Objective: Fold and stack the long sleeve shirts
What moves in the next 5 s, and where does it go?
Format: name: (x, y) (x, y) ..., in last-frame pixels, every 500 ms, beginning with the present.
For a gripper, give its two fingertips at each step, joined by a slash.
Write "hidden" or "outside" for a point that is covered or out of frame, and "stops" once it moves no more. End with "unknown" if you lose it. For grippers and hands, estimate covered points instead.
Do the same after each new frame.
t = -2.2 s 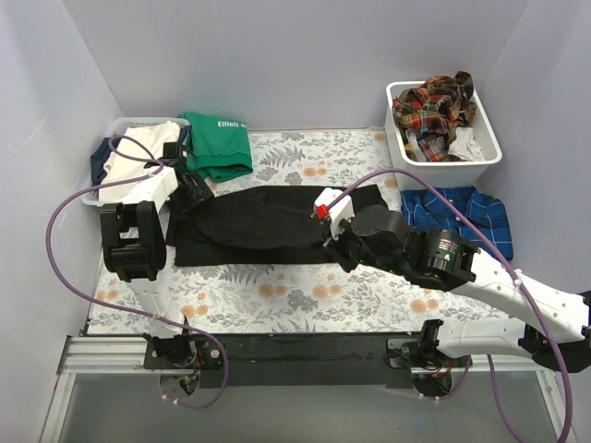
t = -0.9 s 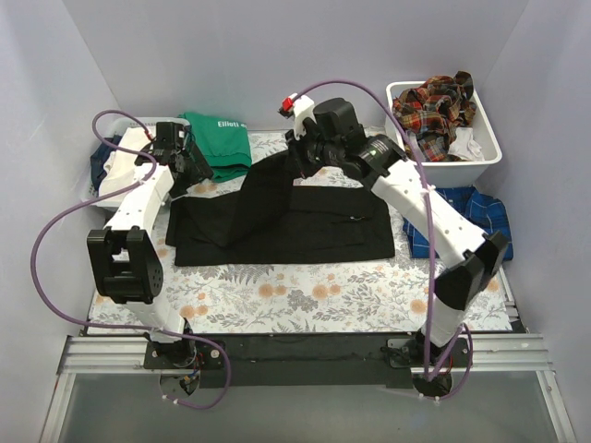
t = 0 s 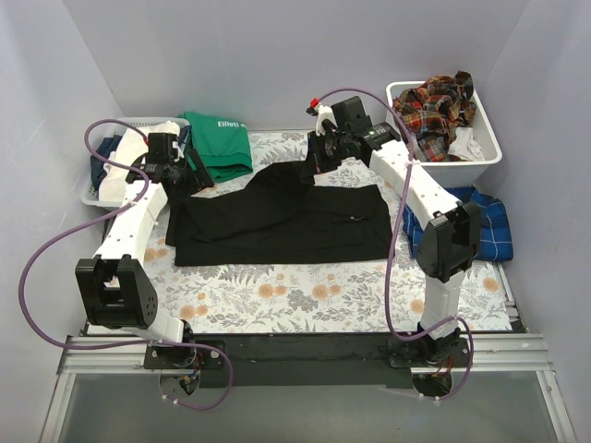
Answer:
black long sleeve shirt: (280, 222) (281, 222) (282, 222) (282, 223) (282, 223) (282, 223) (282, 222) (281, 222) (279, 226) (277, 236) (276, 240)
robot's left gripper: (191, 198)/(212, 186) (211, 218)/(232, 209) (218, 227)/(238, 219) (219, 231)/(240, 224) (226, 226)/(246, 220) (235, 231)/(255, 225) (234, 232)/(254, 227) (232, 234)/(252, 229) (228, 239)/(249, 234) (223, 253)/(244, 247) (219, 230)/(243, 223)
robot's right gripper: (302, 174)/(302, 174) (303, 170)/(303, 170) (323, 179)/(333, 182) (342, 142)/(358, 142) (339, 188)/(352, 187) (325, 184)/(336, 183) (309, 153)/(320, 153) (319, 148)/(332, 146) (344, 231)/(354, 230) (359, 255)/(370, 254) (337, 187)/(359, 185)

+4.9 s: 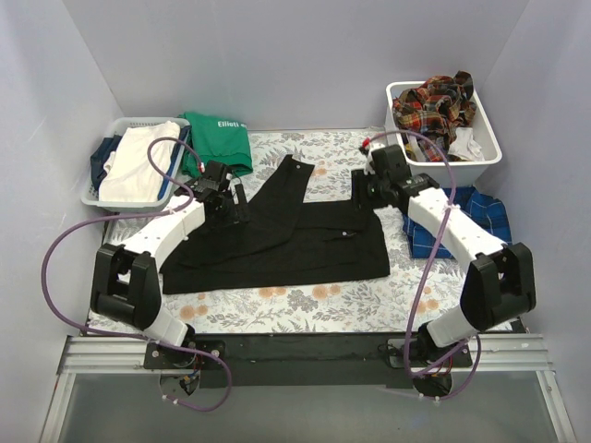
robot's left gripper: (221, 230)/(245, 223) (204, 246)/(225, 236) (207, 255)/(226, 246) (211, 260)/(223, 253) (212, 261)/(224, 255) (216, 255)/(216, 255) (210, 243)/(210, 243) (204, 245)/(206, 244) (195, 249)/(209, 239) (187, 250)/(206, 236) (182, 256)/(199, 241)
robot's right gripper: (349, 204)/(363, 203) (315, 181)/(341, 180) (315, 170)/(338, 173) (313, 174)/(334, 177) (293, 176)/(308, 177) (297, 183)/(297, 183) (320, 170)/(320, 170) (346, 233)/(346, 233) (341, 230)/(357, 231) (333, 220)/(354, 221) (337, 213)/(337, 213)

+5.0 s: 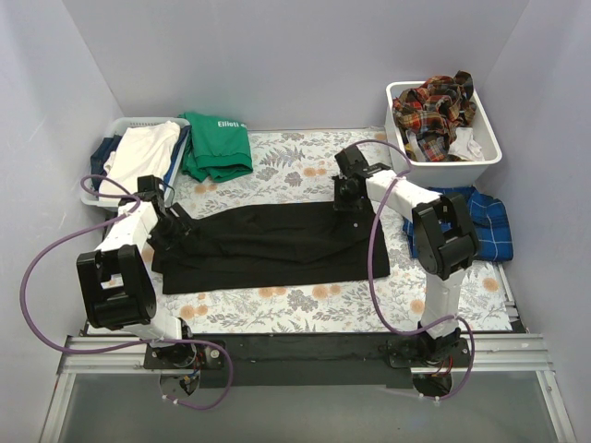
black long sleeve shirt: (274, 247) (274, 247) (275, 246) (276, 245) (275, 247) (276, 250) (276, 259) stops
robot's left gripper: (181, 256)/(199, 240) (186, 262)/(201, 247) (189, 258)/(201, 247) (194, 253)/(194, 253) (189, 260)/(189, 260) (197, 272)/(197, 272) (201, 288)/(201, 288) (192, 270)/(194, 268) (193, 278)/(193, 278) (194, 271)/(194, 271) (191, 253)/(191, 253)
robot's right gripper: (336, 213)/(338, 213) (347, 211)/(347, 211) (350, 200)/(350, 200) (355, 190)/(355, 190) (354, 207)/(354, 207) (347, 247)/(347, 247) (362, 256)/(362, 256) (349, 194)/(349, 194) (349, 181)/(349, 181) (361, 194)/(361, 194) (354, 182)/(354, 182)

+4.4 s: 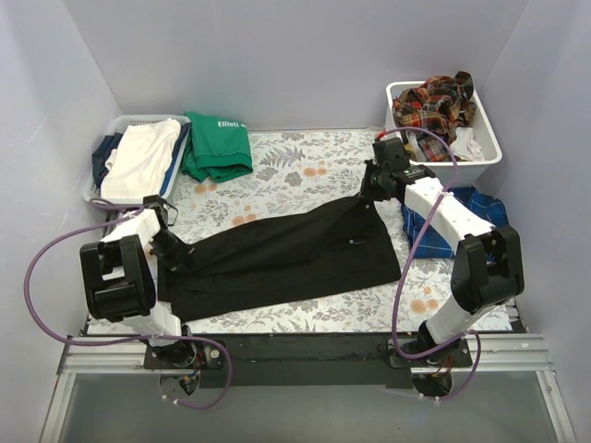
robot's left gripper: (194, 274)/(194, 274) (192, 260)/(192, 260) (184, 259)/(195, 246) (182, 268)/(194, 256) (188, 263)/(188, 263) (183, 259)/(183, 259) (183, 259)/(185, 257) (174, 247)/(186, 233) (198, 236)/(210, 222) (200, 239)/(213, 225) (200, 240)/(213, 227)
robot's right gripper: (361, 194)/(361, 194) (354, 182)/(354, 182) (362, 180)/(362, 180) (364, 179)/(364, 179) (366, 181)/(366, 181) (369, 197)/(369, 197) (350, 188)/(365, 189) (358, 234)/(373, 236) (359, 231)/(373, 236) (361, 227)/(374, 233) (366, 215)/(366, 215)

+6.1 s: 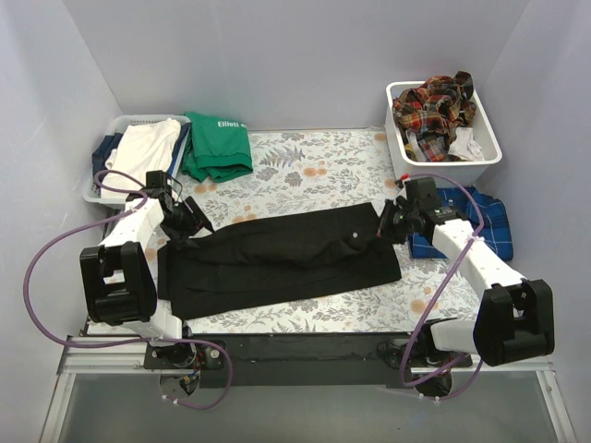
robot's left gripper: (201, 246)/(215, 233) (203, 252)/(210, 246) (201, 251)/(201, 251) (198, 254)/(198, 254) (199, 252)/(199, 252) (199, 254)/(199, 254) (200, 254)/(200, 254) (200, 253)/(200, 253) (200, 253)/(200, 253) (196, 246)/(196, 246) (206, 230)/(206, 230)
robot's right gripper: (366, 238)/(366, 238) (375, 256)/(375, 256) (378, 257)/(378, 257) (375, 233)/(396, 242) (367, 235)/(384, 242) (365, 248)/(381, 255) (371, 251)/(375, 253) (378, 231)/(378, 231) (368, 218)/(380, 223) (351, 202)/(369, 206) (320, 237)/(335, 238)

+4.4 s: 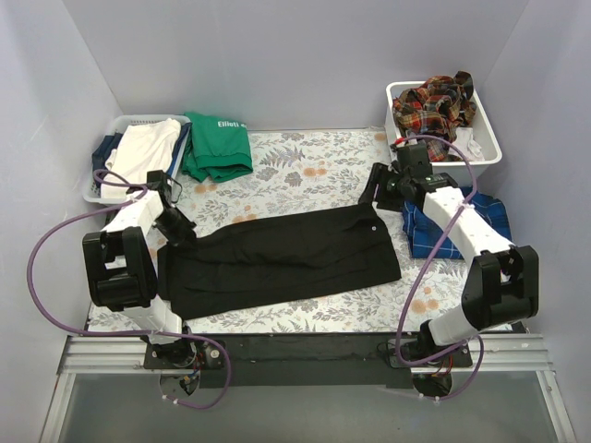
black long sleeve shirt: (277, 262) (277, 262) (278, 262) (282, 260) (288, 257) (288, 256) (290, 255) (293, 254) (294, 254) (293, 248) (307, 222)
robot's left gripper: (197, 248)/(197, 248) (199, 232)/(199, 232) (222, 262)/(222, 262) (204, 260)/(204, 260) (194, 236)/(197, 234) (202, 241)/(205, 238) (210, 231)/(213, 229) (209, 236)/(215, 231) (180, 213)/(200, 196) (182, 220)/(202, 203) (188, 219)/(208, 203)
robot's right gripper: (358, 200)/(376, 205) (320, 236)/(336, 237) (320, 240)/(335, 242) (328, 237)/(342, 241) (339, 233)/(355, 235) (337, 220)/(354, 222) (339, 219)/(356, 221) (326, 214)/(344, 211) (259, 238)/(274, 222) (257, 259)/(270, 239) (281, 204)/(301, 192)

